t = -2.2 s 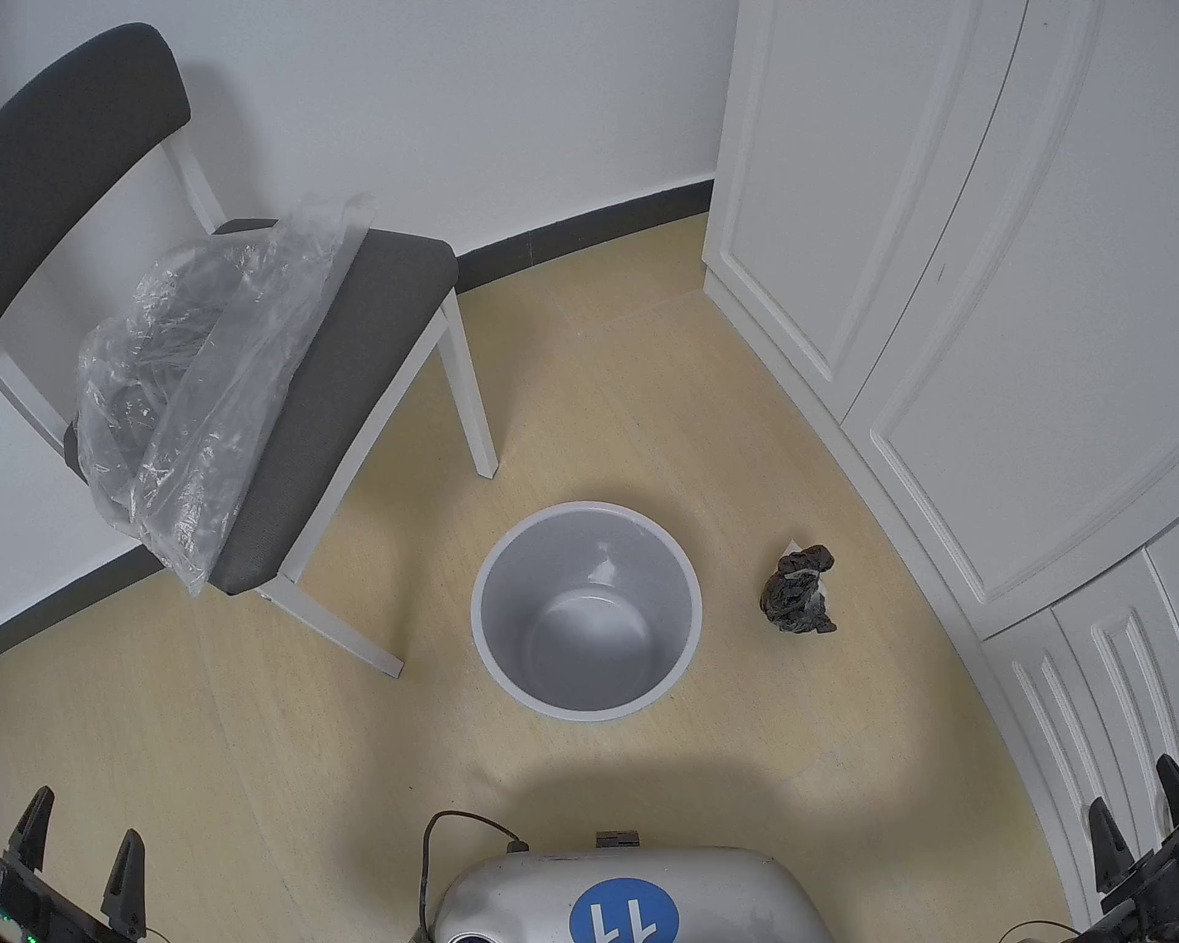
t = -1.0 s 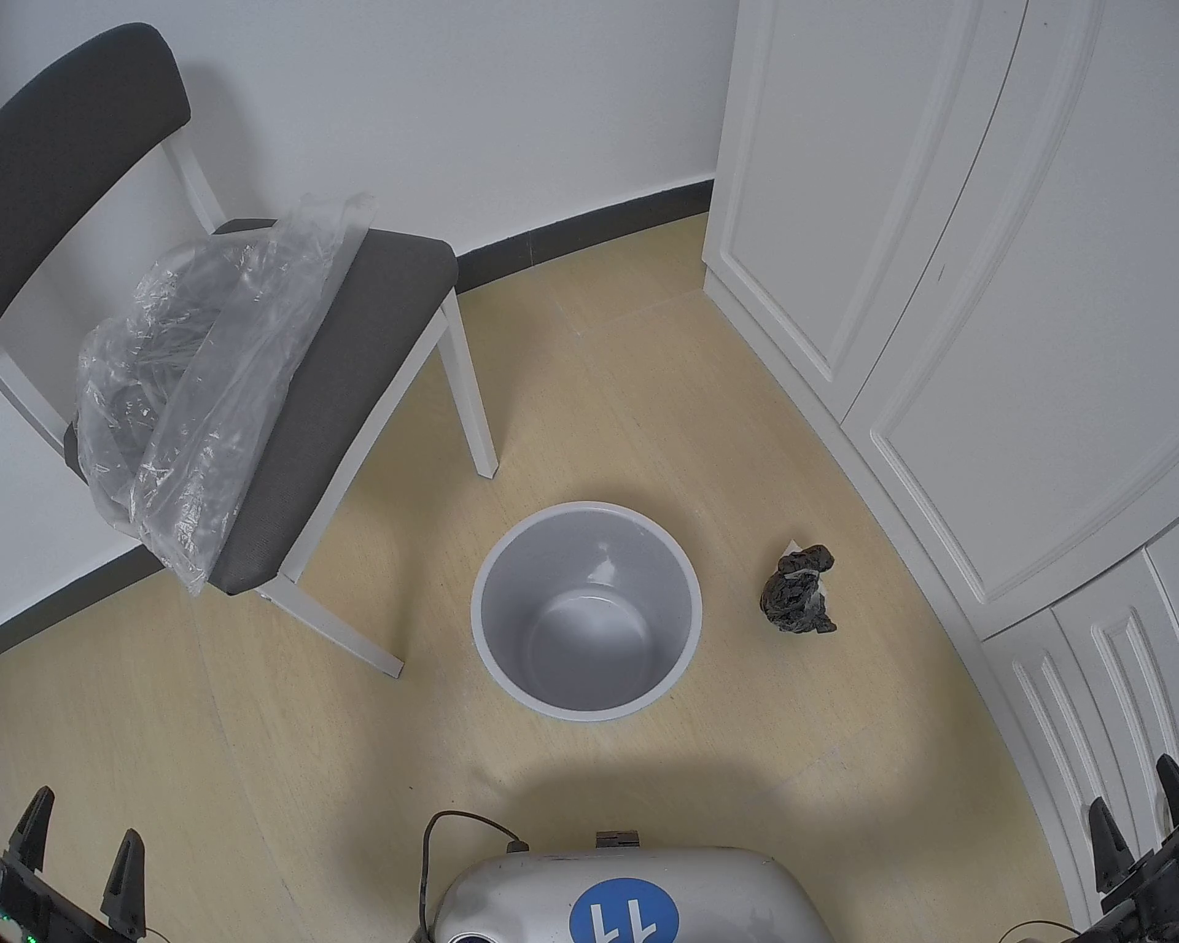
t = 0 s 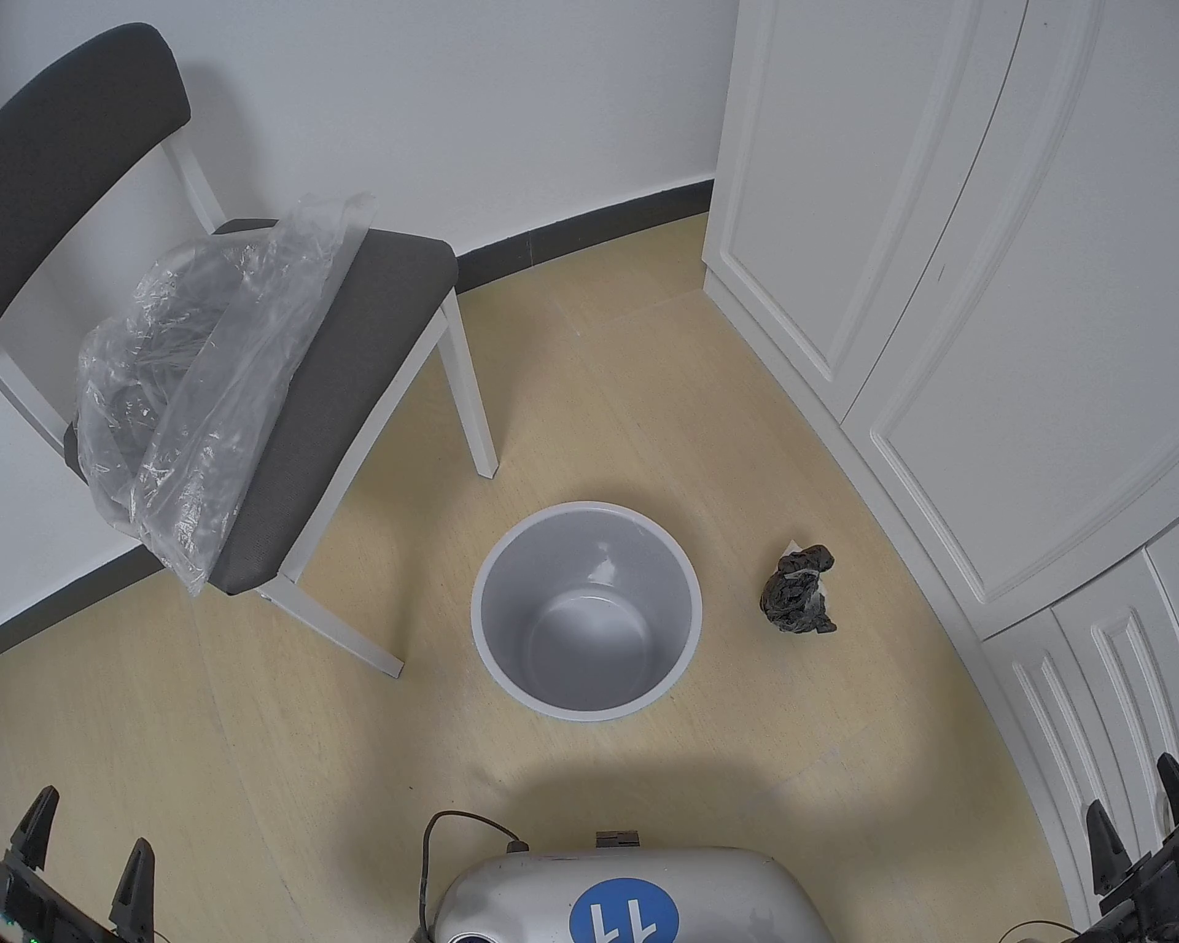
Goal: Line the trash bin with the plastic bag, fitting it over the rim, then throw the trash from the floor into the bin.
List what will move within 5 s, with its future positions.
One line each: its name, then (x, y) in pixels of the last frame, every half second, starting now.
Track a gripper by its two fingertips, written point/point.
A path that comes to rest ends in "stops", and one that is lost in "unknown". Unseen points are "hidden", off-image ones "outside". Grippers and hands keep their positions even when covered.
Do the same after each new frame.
robot's left gripper: (55, 790)/(142, 838) (51, 789)/(134, 832) (17, 746)/(92, 805) (4, 599)/(96, 669) (34, 465)/(128, 537) (96, 470)/(188, 545) (124, 492)/(213, 571) (110, 491)/(196, 564) (40, 490)/(121, 545) (62, 451)/(146, 503) (112, 439)/(197, 490)
robot's right gripper: (1097, 803)/(1162, 758) (1099, 801)/(1162, 758) (1140, 774)/outside outside (1152, 448)/outside (1132, 474)/outside (1121, 499)/(1178, 484) (1120, 502)/(1178, 487) (1122, 501)/(1178, 486) (1120, 504)/(1176, 485) (1129, 498)/outside

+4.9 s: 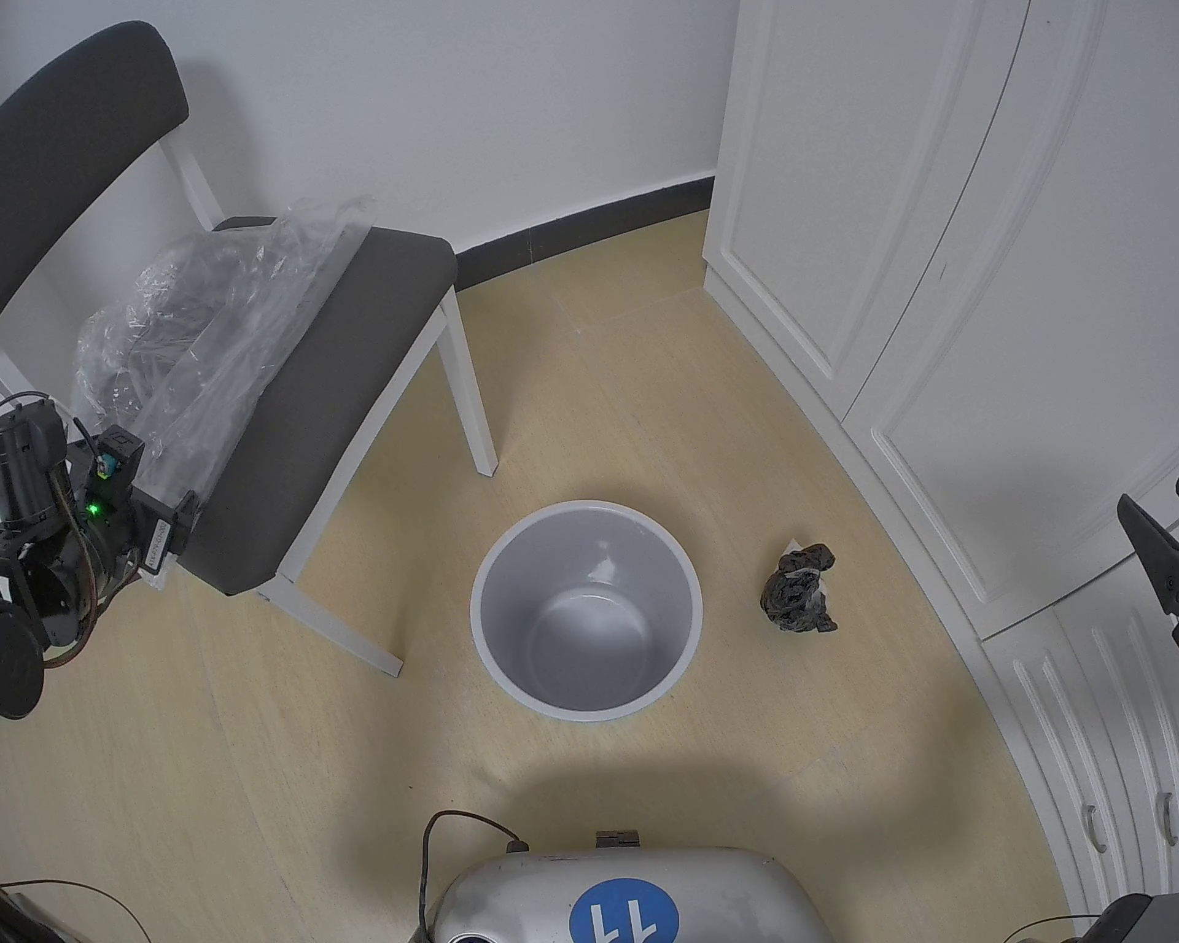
clear plastic bag: (199, 370) (199, 370) (190, 366) (181, 363) (184, 368) (184, 370) (184, 370) (184, 370) (181, 378) (184, 409) (198, 420)
robot's left gripper: (103, 442)/(188, 493) (139, 393)/(227, 444) (156, 365)/(244, 408) (76, 367)/(156, 399) (80, 376)/(162, 404) (85, 384)/(165, 412) (87, 386)/(166, 418) (92, 393)/(170, 425) (128, 413)/(132, 415) (135, 459)/(140, 460) (121, 535)/(126, 534)

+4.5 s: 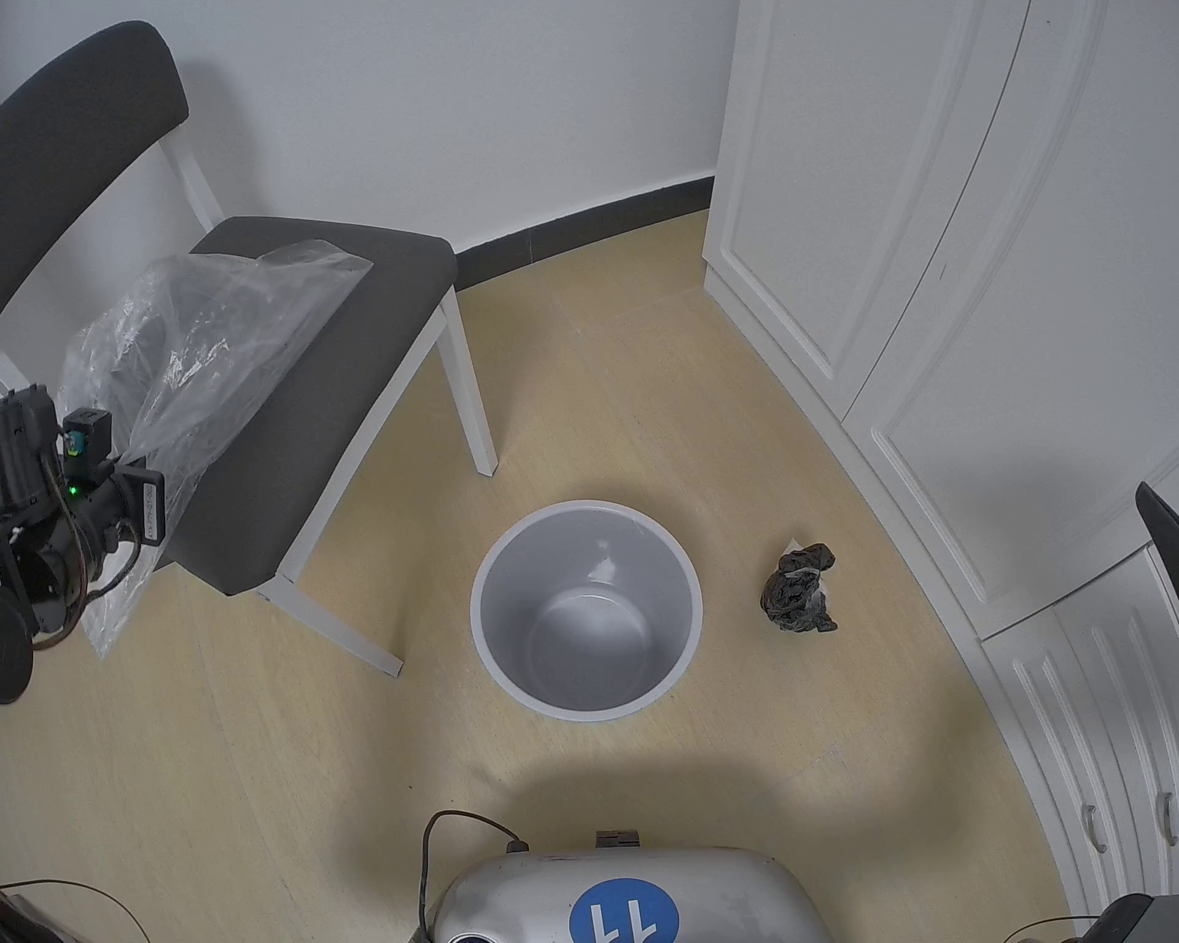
clear plastic bag: (184, 409) (198, 420) (211, 431) (252, 428) (300, 422) (337, 414) (400, 416) (476, 405) (523, 387) (532, 391) (516, 408)
robot's left gripper: (135, 459)/(140, 460) (121, 535)/(126, 534) (170, 468)/(175, 467) (252, 401)/(258, 400) (303, 342)/(309, 341) (377, 318)/(385, 316) (403, 291)/(412, 289) (395, 244)/(403, 240) (377, 205)/(385, 199) (386, 181)/(394, 174) (385, 155)/(392, 146)
robot's right gripper: (1146, 487)/outside (1141, 497)/outside (1125, 509)/outside (1088, 512)/(1152, 490) (986, 490)/(1056, 477) (868, 534)/(949, 520) (801, 553)/(886, 546) (779, 547)/(861, 555) (788, 466)/(852, 510) (774, 449)/(822, 510) (751, 437)/(791, 502)

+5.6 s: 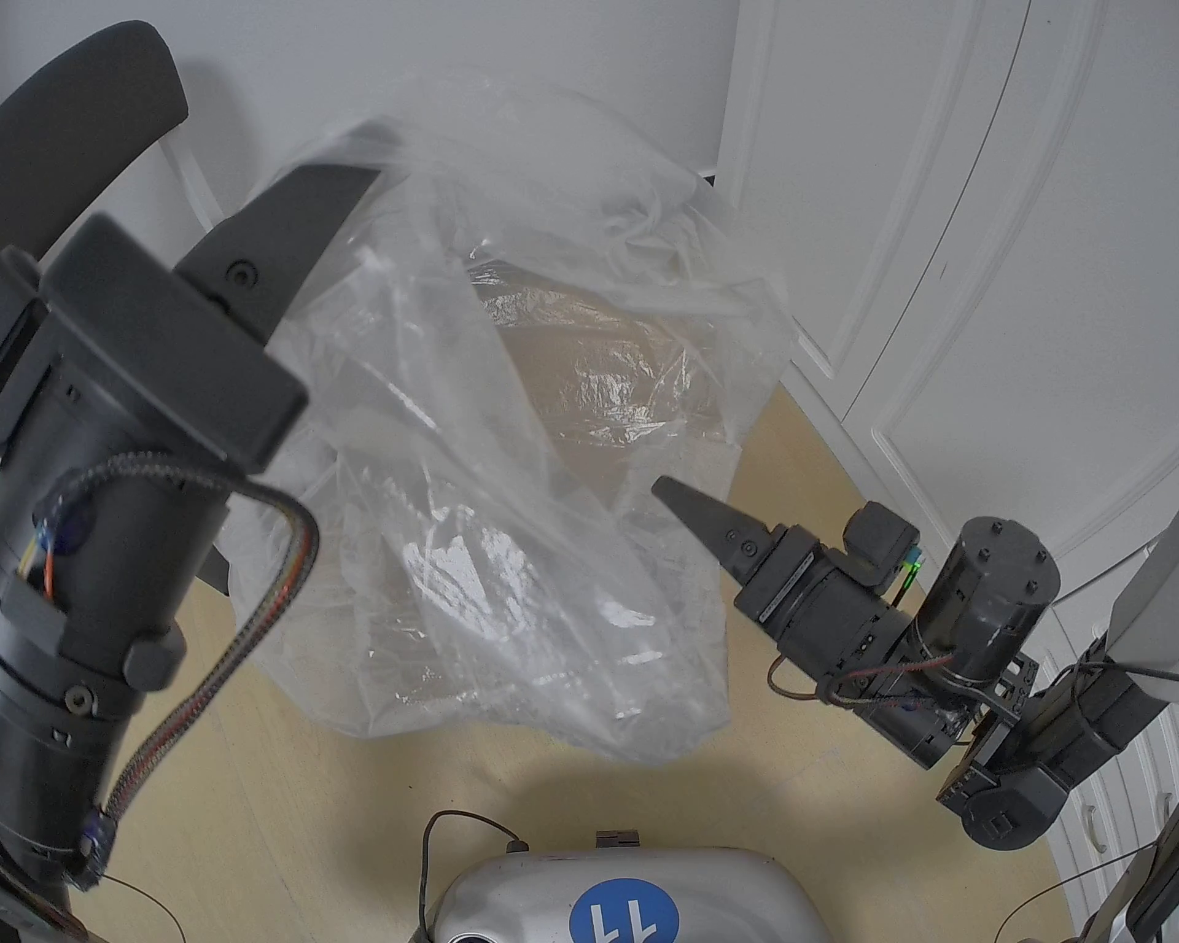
clear plastic bag: (501, 416) (505, 411) (519, 402) (545, 399) (589, 453) (663, 571) (656, 517) (630, 477) (552, 457) (508, 460) (489, 474)
robot's left gripper: (381, 142)/(388, 133) (387, 151)/(394, 143) (396, 151)/(403, 142) (399, 166)/(406, 158) (451, 363)/(459, 361) (457, 578)/(464, 580) (414, 580)/(421, 582) (442, 476)/(450, 477) (377, 326)/(383, 323) (363, 270)/(368, 265) (360, 266)/(364, 261)
robot's right gripper: (661, 485)/(709, 538) (638, 517)/(689, 563) (638, 528)/(689, 570) (673, 540)/(676, 542) (748, 566)/(752, 564) (851, 590)/(855, 588) (873, 497)/(878, 496) (831, 516)/(835, 515) (770, 578)/(777, 576) (679, 609)/(748, 604) (671, 608)/(735, 607)

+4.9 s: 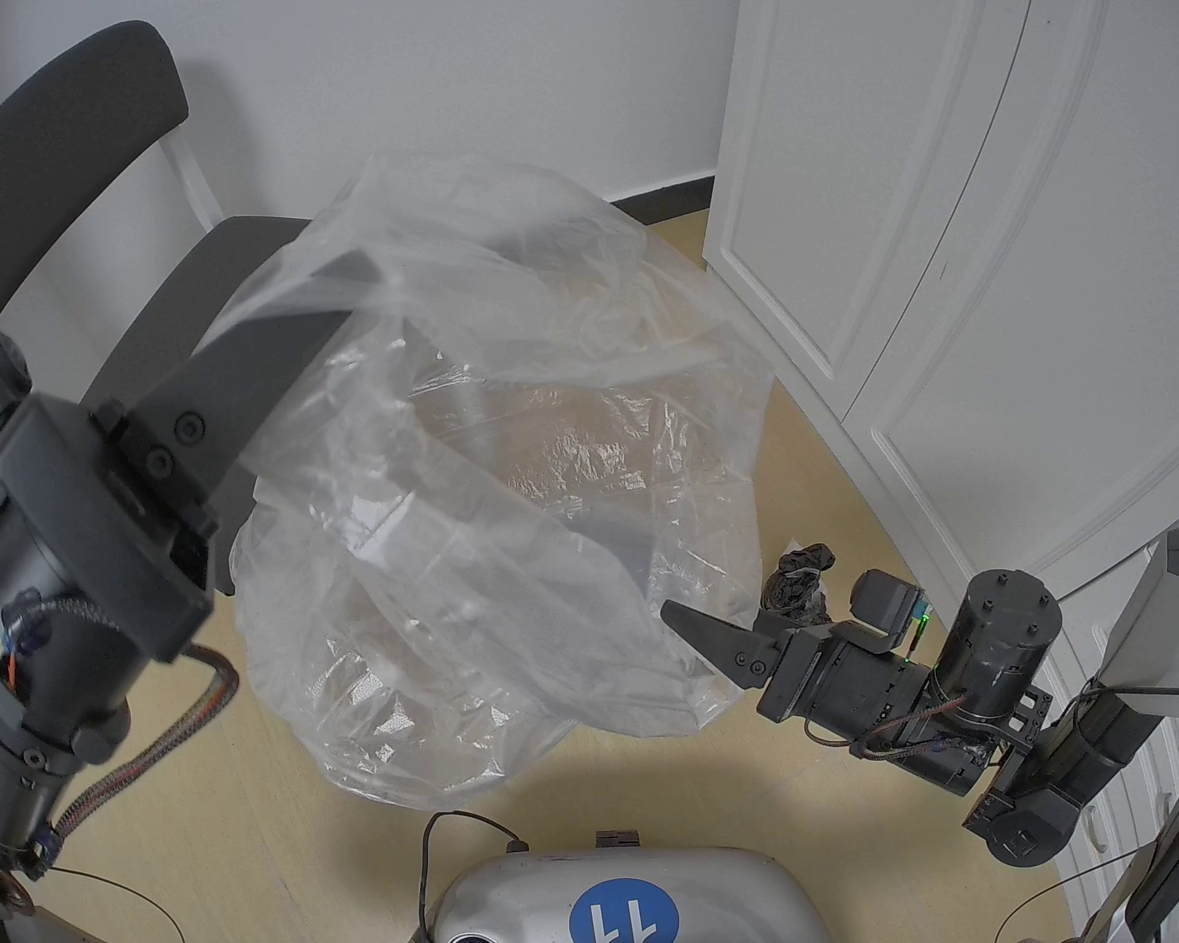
clear plastic bag: (488, 475) (510, 459) (539, 463) (567, 477) (614, 482) (613, 441) (600, 451) (532, 474) (512, 459) (499, 444) (482, 440)
robot's left gripper: (361, 268)/(366, 262) (364, 272)/(369, 267) (384, 290)/(390, 285) (408, 310)/(415, 306) (410, 327)/(417, 323) (348, 306)/(352, 303) (309, 303)/(312, 300) (302, 305)/(306, 302) (326, 277)/(329, 273) (329, 246)/(333, 241) (323, 239)/(327, 233)
robot's right gripper: (670, 608)/(734, 607) (683, 588)/(745, 591) (713, 550)/(770, 557) (735, 533)/(790, 536) (810, 476)/(852, 475) (838, 485)/(880, 471) (889, 512)/(927, 487) (955, 475)/(984, 453) (826, 592)/(870, 560) (745, 607)/(801, 603) (709, 568)/(759, 587)

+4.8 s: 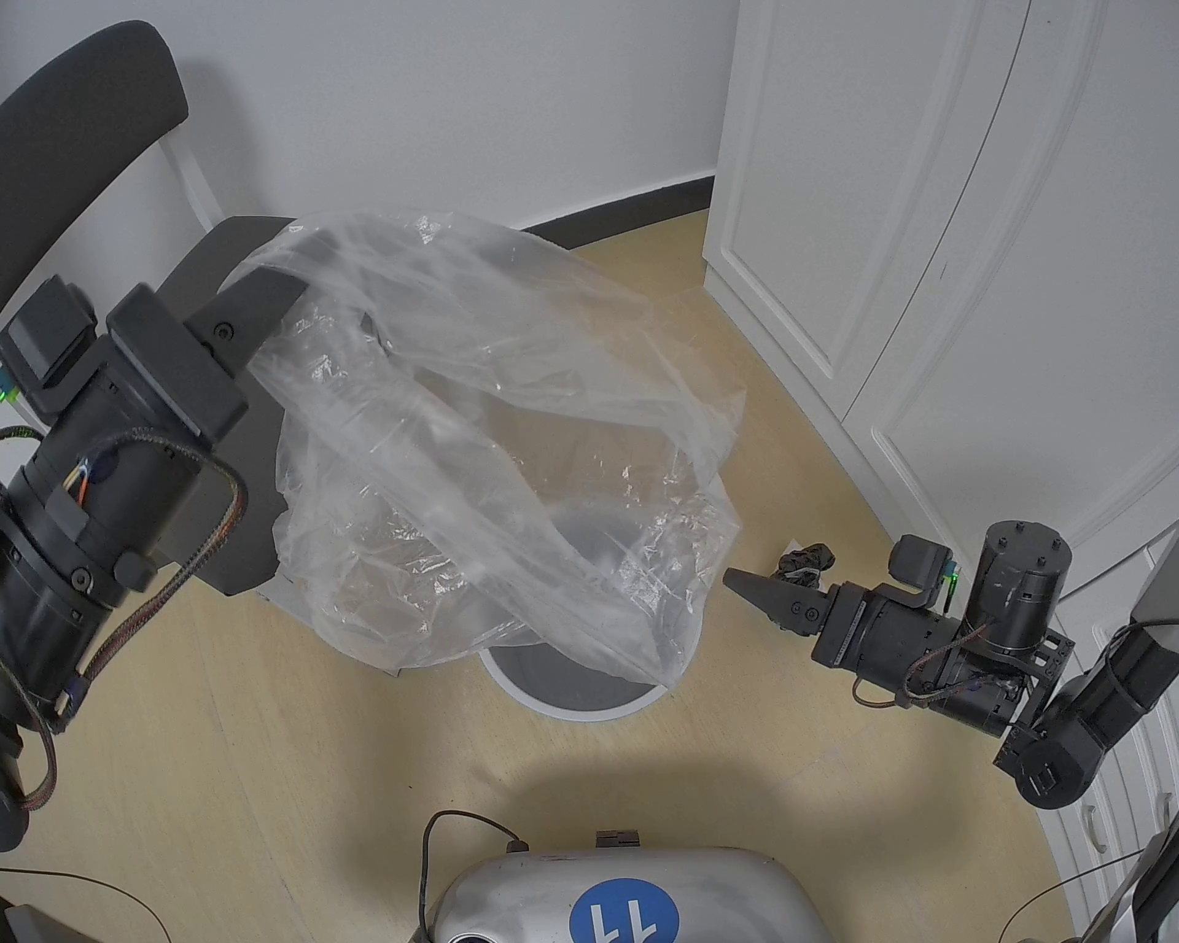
clear plastic bag: (486, 444) (477, 437) (478, 438) (478, 440) (479, 442) (496, 441) (552, 467) (639, 527) (634, 529) (624, 540) (621, 546)
robot's left gripper: (326, 243)/(329, 238) (321, 236)/(324, 230) (321, 237)/(325, 232) (326, 238)/(330, 233) (327, 241)/(330, 235) (329, 243)/(333, 237) (365, 312)/(370, 309) (415, 556)/(422, 559) (360, 542)/(367, 544) (332, 528)/(338, 529) (313, 526)/(319, 528)
robot's right gripper: (731, 576)/(784, 592) (675, 610)/(729, 627) (665, 593)/(718, 621) (641, 548)/(692, 579) (629, 544)/(682, 574) (656, 554)/(659, 556) (726, 537)/(729, 536) (864, 498)/(867, 497) (919, 468)/(923, 467) (934, 479)/(938, 478) (943, 495)/(947, 493)

